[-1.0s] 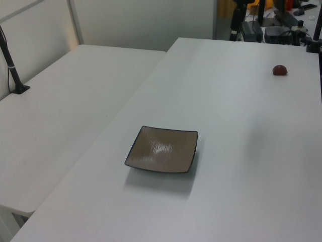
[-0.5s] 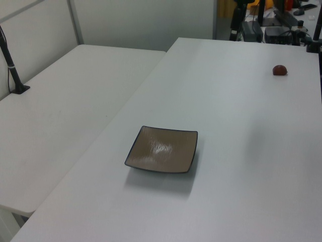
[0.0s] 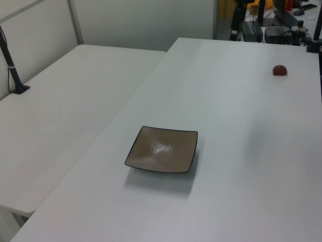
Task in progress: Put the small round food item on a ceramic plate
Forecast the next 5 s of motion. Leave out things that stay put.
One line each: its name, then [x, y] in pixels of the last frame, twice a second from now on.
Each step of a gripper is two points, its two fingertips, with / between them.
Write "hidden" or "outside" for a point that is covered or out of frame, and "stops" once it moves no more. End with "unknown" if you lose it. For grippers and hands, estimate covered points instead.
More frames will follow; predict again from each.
small round reddish-brown food item: [280, 70] [280, 70] [280, 70] [280, 70] [280, 70] [280, 70] [280, 70] [280, 70] [279, 69] [272, 55] [266, 33]
gripper: [236, 33]/[232, 41] [244, 33]/[247, 42] [256, 23]/[255, 31] [275, 25]/[276, 33] [281, 41]/[282, 49] [279, 59]/[279, 68] [281, 62]/[281, 72] [280, 69]/[281, 76] [280, 72]/[280, 73] [272, 56]/[273, 58] [269, 33]/[269, 34]

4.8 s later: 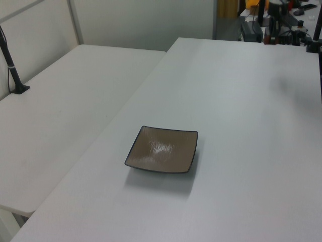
small round reddish-brown food item: [271, 40] [260, 26] [244, 40] [224, 58] [187, 79] [165, 126] [162, 147] [159, 157] stops
gripper: [271, 42]/[271, 43] [260, 29]/[260, 30] [239, 41]/[239, 42] [225, 61]/[226, 62] [186, 82]/[186, 84] [164, 126]/[164, 128] [160, 151]/[160, 153] [160, 149]/[160, 161] [156, 136]/[156, 152] [184, 78]/[183, 92] [228, 36]/[225, 47]

